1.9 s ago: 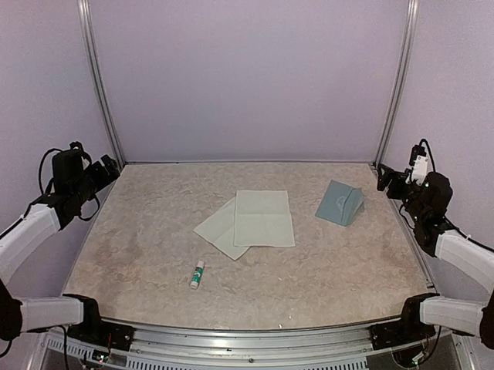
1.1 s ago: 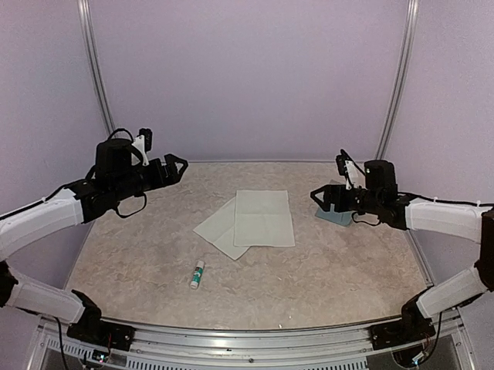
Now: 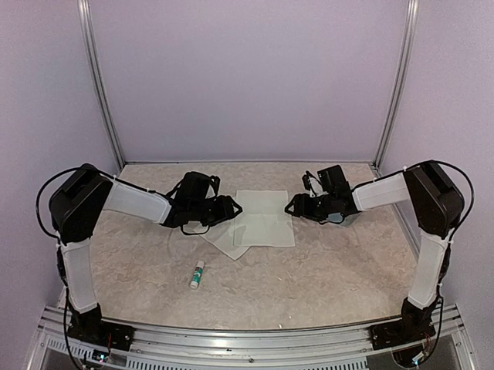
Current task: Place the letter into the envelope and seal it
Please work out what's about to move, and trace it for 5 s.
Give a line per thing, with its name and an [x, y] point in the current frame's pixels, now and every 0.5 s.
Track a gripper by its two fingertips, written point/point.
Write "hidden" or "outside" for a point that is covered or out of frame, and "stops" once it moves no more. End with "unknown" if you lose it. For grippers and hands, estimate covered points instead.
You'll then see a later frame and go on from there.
cream letter sheet: [263, 218] [263, 218] [263, 218] [261, 219] [254, 216] [255, 219] [256, 223] [249, 223] [247, 226] stops
robot's left gripper: [228, 215]/[240, 210] [233, 215]/[243, 211] [234, 215]/[244, 211] [237, 217]/[242, 215] [235, 214]/[235, 214] [248, 199]/[248, 199] [249, 204]/[249, 204] [248, 198]/[248, 198] [248, 196]/[248, 196] [239, 180]/[250, 192] [233, 176]/[254, 203]
robot's right gripper: [285, 211]/[299, 214] [282, 210]/[294, 214] [278, 210]/[289, 214] [277, 212]/[285, 216] [282, 206]/[293, 210] [293, 185]/[305, 177] [288, 211]/[290, 195] [273, 226]/[272, 204] [255, 235]/[255, 225] [255, 230]/[255, 229] [256, 233]/[256, 233]

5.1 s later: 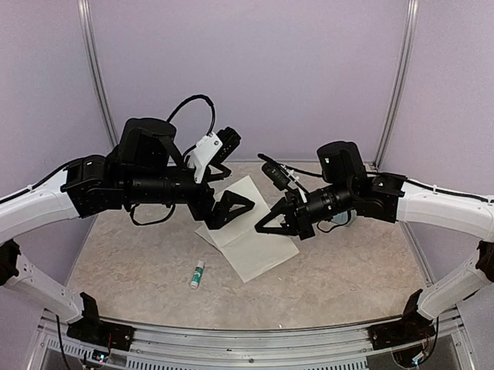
cream letter sheet: [249, 229] [259, 219] [262, 223] [263, 224] [264, 223] [263, 218] [263, 219] [265, 231] [266, 234] [263, 233] [263, 237]
robot's left gripper: [230, 173]/[252, 204] [242, 193]/[263, 231] [245, 217]/[255, 239] [251, 226]/[256, 238] [255, 231]/[255, 232] [249, 215]/[250, 217] [250, 209]/[256, 217] [245, 190]/[258, 205] [255, 209]/[260, 216] [259, 218]/[259, 218] [259, 223]/[260, 223]
robot's right gripper: [257, 227]/[257, 227] [261, 213]/[261, 212] [263, 208]/[263, 208] [261, 216]/[261, 216] [274, 215]/[274, 208] [288, 216]/[284, 206] [287, 207]/[287, 207] [285, 218]/[285, 218] [285, 222]/[285, 222] [285, 221]/[284, 216] [287, 222]/[284, 203]

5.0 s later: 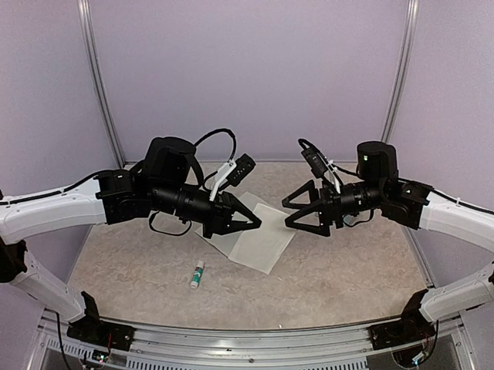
cream letter sheet: [263, 237] [266, 239] [266, 234] [269, 227] [271, 226] [272, 225] [253, 188] [238, 168] [236, 166] [239, 166] [252, 180]
blue-grey envelope: [340, 203] [340, 203] [340, 203] [340, 203] [340, 203] [340, 203] [340, 203] [340, 203] [337, 203] [325, 219] [306, 255]
robot's left gripper: [260, 223]/[260, 223] [262, 223]/[262, 223] [259, 218]/[259, 218] [257, 218]/[260, 226] [251, 227]/[254, 234] [251, 230]/[251, 230] [239, 194]/[240, 195] [225, 174]/[226, 174] [225, 174]/[225, 174] [226, 175]/[226, 175] [238, 190]/[238, 190]
robot's right gripper: [287, 222]/[284, 203] [284, 222]/[280, 206] [286, 222]/[280, 210] [286, 213]/[286, 213] [288, 216]/[288, 216] [289, 215]/[287, 209] [322, 189]/[339, 193] [346, 205]/[363, 212] [352, 207]/[353, 207] [344, 213]/[344, 213] [323, 249]/[323, 249]

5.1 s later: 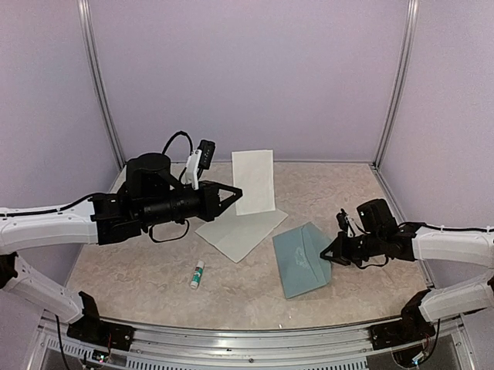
cream letter sheet: [254, 182] [266, 184] [277, 191] [285, 200] [299, 222] [315, 251] [318, 260] [314, 262] [307, 263] stops
blue-grey envelope: [303, 260] [297, 271] [296, 273] [296, 273] [296, 273] [296, 273] [296, 273] [296, 273] [297, 273] [300, 272] [301, 272]
robot's left gripper: [240, 192]/[241, 192] [251, 197]/[252, 197] [264, 204]/[264, 204] [268, 214]/[269, 214] [256, 235]/[269, 234] [264, 257]/[279, 253] [263, 264]/[276, 262] [267, 265]/[279, 263] stops
robot's right gripper: [321, 255]/[321, 255] [311, 230]/[327, 236] [308, 198]/[303, 193] [299, 197]/[298, 197] [313, 219]/[313, 219] [323, 245]/[324, 246] [327, 253]/[327, 253] [323, 256]/[323, 256] [314, 258]/[314, 258] [305, 257]/[309, 258] [309, 252]/[322, 253]

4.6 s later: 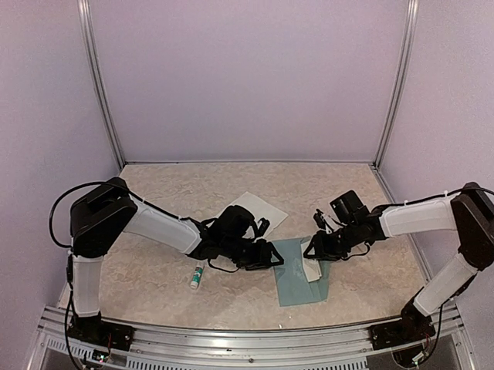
robot's left gripper: [270, 264]/[282, 262] [269, 264]/[281, 262] [271, 265]/[281, 263] [274, 264]/[283, 262] [274, 264]/[283, 262] [275, 264]/[284, 262] [249, 228]/[266, 225] [214, 225]/[233, 223] [216, 229]/[235, 229] stops
robot's right gripper: [304, 256]/[312, 257] [309, 252]/[322, 253] [308, 259]/[319, 260] [305, 260]/[314, 261] [300, 261]/[308, 262] [298, 262]/[306, 262] [295, 233]/[311, 233] [285, 214]/[302, 215] [277, 213]/[293, 215] [274, 212]/[287, 213] [269, 213]/[278, 216]

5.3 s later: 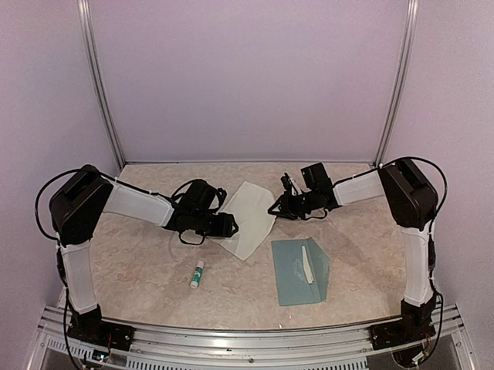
cream letter sheet: [245, 220] [255, 204] [268, 162] [267, 159] [274, 165] [280, 157] [283, 188] [265, 182] [255, 184] [253, 195] [254, 211]
robot's left gripper: [221, 229]/[237, 230] [212, 221]/[232, 220] [234, 181]/[249, 174] [255, 185]/[266, 175] [258, 184]/[270, 173] [263, 189]/[270, 176] [271, 185]/[275, 173] [226, 165]/[238, 162] [230, 187]/[233, 194] [227, 202]/[227, 202] [238, 219]/[238, 219]
robot's right gripper: [269, 212]/[273, 214] [277, 193]/[277, 193] [290, 159]/[291, 159] [285, 163]/[285, 163] [281, 174]/[281, 174] [293, 166]/[293, 166] [292, 188]/[291, 188] [299, 183]/[299, 183] [298, 185]/[298, 185] [303, 184]/[302, 175] [302, 193]/[296, 179]

